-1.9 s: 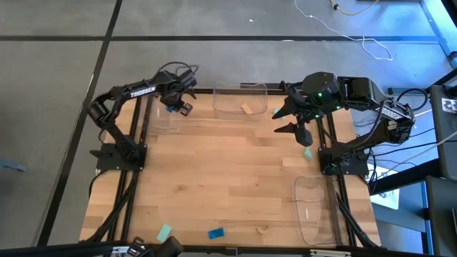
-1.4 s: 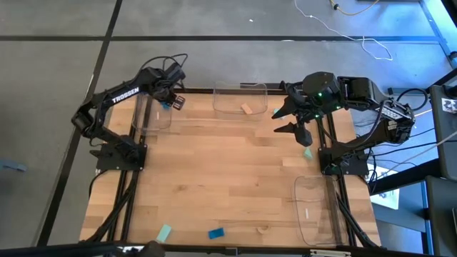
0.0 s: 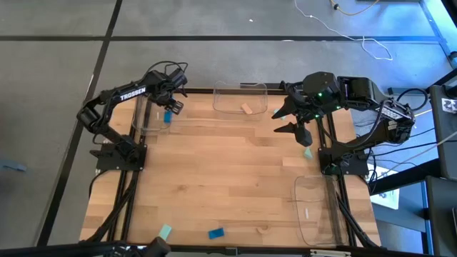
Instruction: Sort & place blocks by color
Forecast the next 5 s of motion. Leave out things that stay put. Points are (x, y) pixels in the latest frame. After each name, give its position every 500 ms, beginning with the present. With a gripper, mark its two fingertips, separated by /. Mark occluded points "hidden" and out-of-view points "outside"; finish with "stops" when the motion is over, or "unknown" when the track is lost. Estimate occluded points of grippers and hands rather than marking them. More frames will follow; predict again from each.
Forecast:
blue rectangular block: (167, 116) (171, 116) (174, 116) (174, 116) (175, 116) (175, 116) (176, 117) (176, 117) hidden hidden hidden
clear plastic container: (154, 110) (158, 110) (161, 110) stops
robot's left gripper: (160, 102)/(167, 106) (167, 103)/(174, 107) (167, 103)/(173, 107) (163, 99)/(169, 103) (153, 93)/(161, 97) (161, 94)/(167, 98) (169, 95)/(175, 99) (172, 96)/(178, 101) (176, 94)/(182, 99) (182, 103)/(188, 109) (184, 115)/(189, 121)
robot's right gripper: (274, 131)/(272, 119) (274, 131)/(272, 119) (274, 131)/(272, 119) (274, 131)/(272, 119) (274, 131)/(272, 119) (274, 131)/(272, 119) (274, 131)/(272, 119) (274, 131)/(272, 119) (271, 129)/(269, 116) (268, 122)/(270, 112) (279, 108)/(288, 104)

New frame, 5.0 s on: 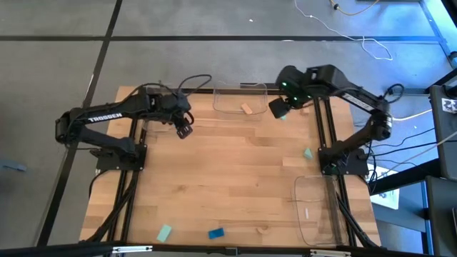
robot's left gripper: (184, 115)/(189, 121) (179, 118)/(183, 125) (172, 112)/(177, 119) stops
robot's right gripper: (279, 108)/(288, 104) (279, 123)/(288, 118) (300, 137)/(310, 135) (307, 153)/(317, 152) (305, 156)/(315, 156) (302, 153)/(313, 154) (302, 149)/(312, 151) (302, 150)/(312, 152) (298, 151)/(307, 152) (299, 151)/(304, 152) (298, 151)/(299, 151)

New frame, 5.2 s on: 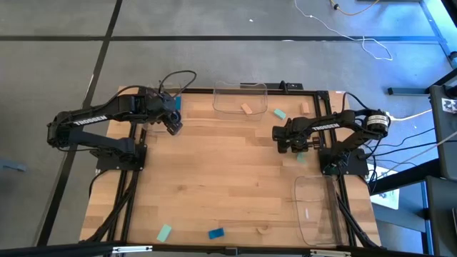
robot's right gripper: (299, 151)/(299, 151) (299, 151)/(299, 151) (299, 151)/(299, 151) (290, 145)/(291, 145) (281, 152)/(281, 152) (278, 154)/(278, 153) (280, 157)/(283, 151) (286, 156)/(293, 149) (294, 159)/(302, 152) (293, 160)/(300, 154) (293, 160)/(299, 157)

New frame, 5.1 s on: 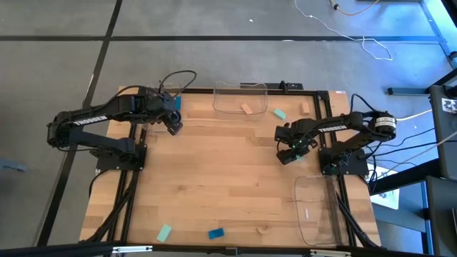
mint green triangular block: (298, 156) (297, 156) (289, 152) hidden hidden hidden hidden hidden hidden hidden (311, 203)
robot's left gripper: (171, 109)/(177, 116) (171, 109)/(177, 116) (173, 115)/(178, 122) (176, 122)/(179, 130) stops
robot's right gripper: (293, 160)/(298, 157) (291, 157)/(295, 155) (282, 155)/(286, 152) (284, 153)/(288, 149) (294, 176)/(298, 171) (312, 197)/(318, 194) (308, 204)/(314, 201) (308, 204)/(314, 201) (306, 206)/(313, 202) (298, 208)/(305, 204) (285, 180)/(293, 177)

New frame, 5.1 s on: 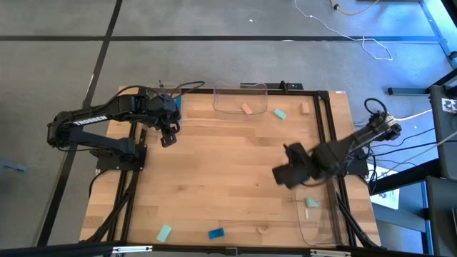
robot's right gripper: (284, 171)/(292, 169) (279, 127)/(287, 124) (276, 106)/(283, 105) (280, 116)/(286, 114) (281, 115)/(287, 113) (279, 117)/(285, 114) (278, 127)/(284, 124) (275, 112)/(282, 111) (272, 112)/(278, 111) (274, 110)/(280, 110) (278, 105)/(285, 105)

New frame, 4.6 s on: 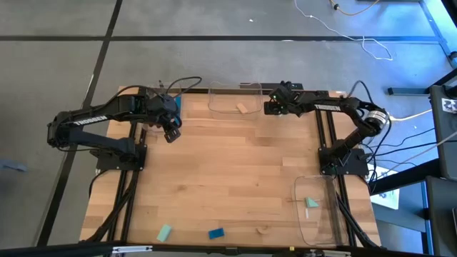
mint green rectangular block: (279, 112) (279, 112) (280, 117) (281, 128) (280, 134) stops
robot's right gripper: (276, 107)/(282, 107) (278, 107)/(286, 106) (275, 114)/(282, 114) (279, 131)/(286, 129) (277, 136)/(284, 134) (276, 136)/(283, 135) (279, 135)/(281, 134) (277, 137)/(283, 135) (277, 132)/(286, 134) (277, 135)/(286, 137) (278, 136)/(285, 136)

